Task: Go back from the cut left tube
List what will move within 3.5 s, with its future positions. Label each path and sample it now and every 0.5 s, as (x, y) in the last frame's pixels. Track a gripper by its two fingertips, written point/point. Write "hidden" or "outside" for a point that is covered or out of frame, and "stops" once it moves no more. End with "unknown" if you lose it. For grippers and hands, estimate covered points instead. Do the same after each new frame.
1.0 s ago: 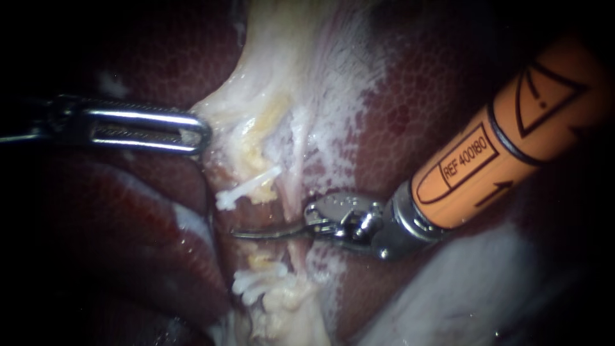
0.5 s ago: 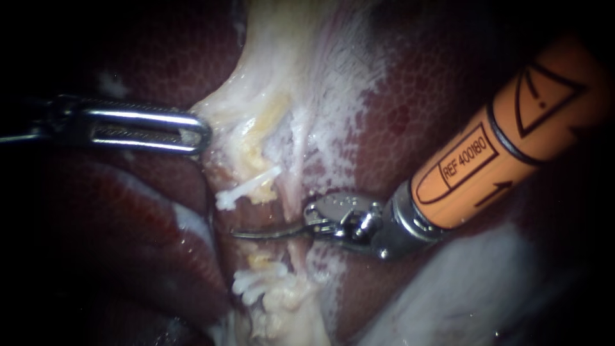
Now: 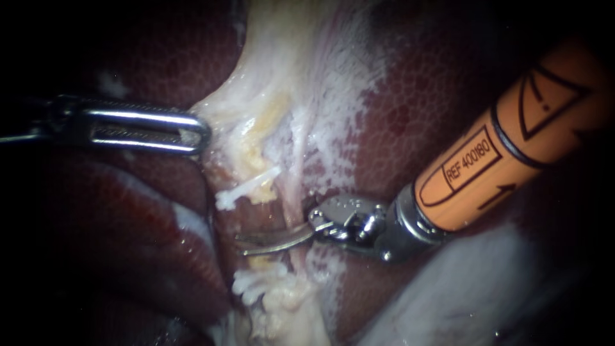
left gripper (forceps): (209, 130)/(206, 144) (208, 130)/(204, 144) (207, 130)/(203, 144) (204, 128)/(201, 143) (204, 126)/(200, 140) (204, 124)/(200, 139) (208, 126)/(204, 140) (245, 148)/(241, 162)
right gripper (curved scissors): (235, 237)/(241, 254) (243, 233)/(257, 266) (286, 229)/(301, 268) (332, 208)/(352, 261) (347, 191)/(361, 252) (366, 179)/(378, 241) (372, 177)/(384, 240) (374, 178)/(386, 239)

